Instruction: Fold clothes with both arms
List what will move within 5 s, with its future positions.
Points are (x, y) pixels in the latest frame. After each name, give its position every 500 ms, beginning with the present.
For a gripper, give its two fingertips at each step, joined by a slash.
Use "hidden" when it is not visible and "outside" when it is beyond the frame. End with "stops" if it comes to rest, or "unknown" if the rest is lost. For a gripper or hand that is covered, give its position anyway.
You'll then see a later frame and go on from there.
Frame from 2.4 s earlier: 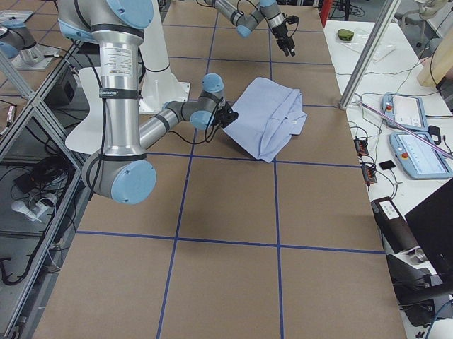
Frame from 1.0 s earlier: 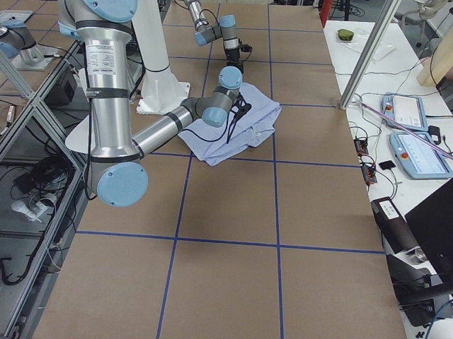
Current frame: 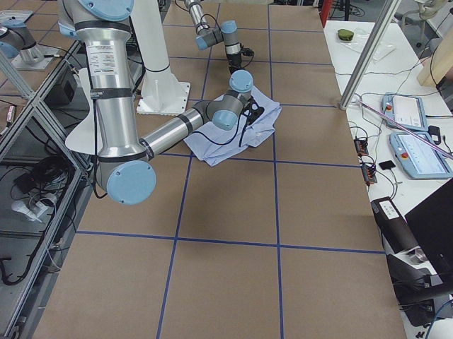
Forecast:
light blue shirt: (231, 124) (236, 120) (240, 115) (244, 111) (252, 108) (260, 104) stops
robot's left gripper: (239, 85)/(243, 86) (241, 86)/(244, 87) (245, 86)/(245, 86) (260, 80)/(260, 80) (293, 76)/(293, 76) (302, 77)/(304, 78) (290, 67)/(295, 69) (280, 55)/(283, 57) (277, 52)/(280, 54) stops
robot's right gripper: (245, 110)/(232, 123) (247, 111)/(233, 124) (247, 113)/(234, 125) (249, 112)/(236, 125) (251, 111)/(238, 124) (251, 106)/(239, 119) (241, 99)/(231, 112) (229, 97)/(224, 108) (225, 100)/(225, 108) (224, 109)/(226, 115) (230, 119)/(234, 125)

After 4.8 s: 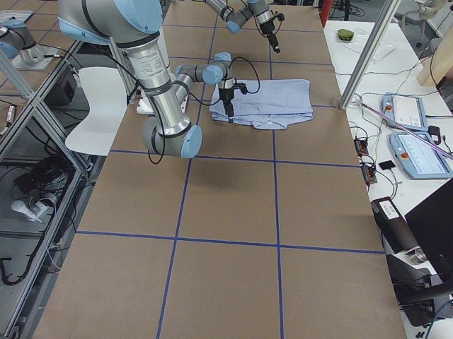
robot's left gripper: (277, 52)/(280, 53) (277, 51)/(279, 53) (277, 51)/(279, 53) (273, 49)/(275, 50) (272, 47)/(274, 49) (272, 47)/(274, 49) (272, 47)/(274, 48) (272, 45)/(274, 47) stops
robot's right gripper: (227, 115)/(230, 122) (231, 123)/(235, 130) (232, 118)/(236, 125) (240, 107)/(244, 114) (243, 111)/(246, 118) (246, 122)/(250, 129) (248, 126)/(253, 134) (247, 113)/(246, 123) (237, 103)/(227, 114) (225, 105)/(211, 113) (220, 106)/(206, 113)

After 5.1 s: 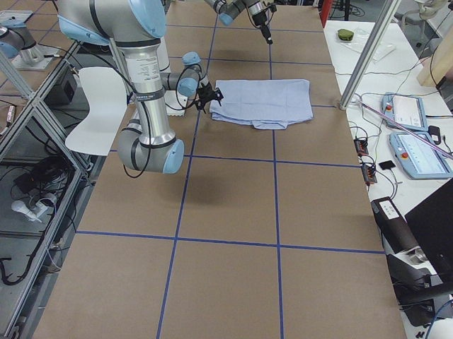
robot's left gripper: (270, 43)/(272, 45) (270, 43)/(272, 44) (270, 43)/(272, 44) (270, 43)/(272, 44) (270, 43)/(272, 44) (270, 43)/(272, 44) (270, 43)/(272, 44) (259, 48)/(264, 47) (233, 62)/(238, 61) (218, 73)/(226, 73) (215, 81)/(223, 81)
robot's right gripper: (220, 107)/(206, 113) (220, 109)/(207, 116) (221, 110)/(208, 117) (221, 111)/(208, 117) (220, 112)/(208, 118) (217, 114)/(212, 116) (215, 111)/(215, 111) stops

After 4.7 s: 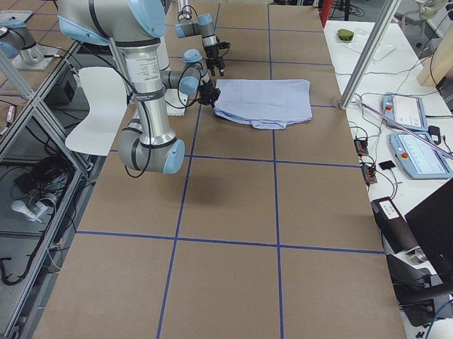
light blue shirt: (264, 102) (264, 102) (264, 102) (264, 102) (264, 102) (257, 99) (250, 95) (253, 94) (259, 93) (263, 92) (268, 92)
robot's left gripper: (215, 77)/(223, 77) (215, 81)/(223, 82) (217, 81)/(224, 81) (218, 82)/(224, 82) (221, 82)/(221, 82) (218, 75)/(218, 75) (210, 62)/(210, 62) (216, 54)/(216, 54) (238, 53)/(238, 53) (258, 55)/(258, 55) (273, 59)/(273, 59)
robot's right gripper: (214, 108)/(214, 108) (214, 108)/(214, 108) (214, 107)/(214, 107) (214, 107)/(214, 107) (215, 107)/(214, 107) (215, 105)/(215, 105) (211, 100)/(211, 100) (223, 88)/(222, 88) (253, 82)/(253, 82) (278, 81)/(278, 81) (290, 85)/(290, 85)

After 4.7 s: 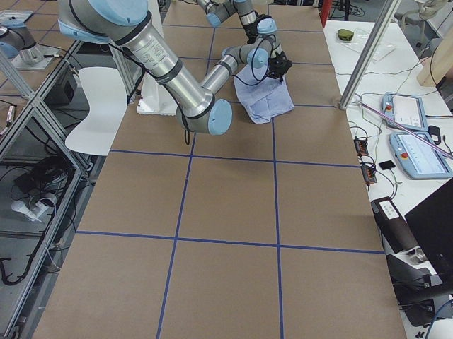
light blue shirt: (265, 91) (269, 92) (273, 93) stops
robot's left gripper: (264, 58)/(264, 58) (276, 60)/(276, 60) (288, 66)/(288, 66) (299, 65)/(303, 65) (301, 54)/(306, 55) (288, 35)/(289, 37) (274, 16)/(272, 19) outside/(264, 2) outside stops
robot's right gripper: (284, 82)/(283, 82) (291, 85)/(291, 85) (294, 90)/(294, 90) (306, 94)/(299, 99) (319, 97)/(305, 107) (318, 128)/(308, 143) (307, 171)/(306, 191) (296, 201)/(301, 224) (280, 205)/(284, 229) (279, 200)/(282, 225) (279, 200)/(283, 224)

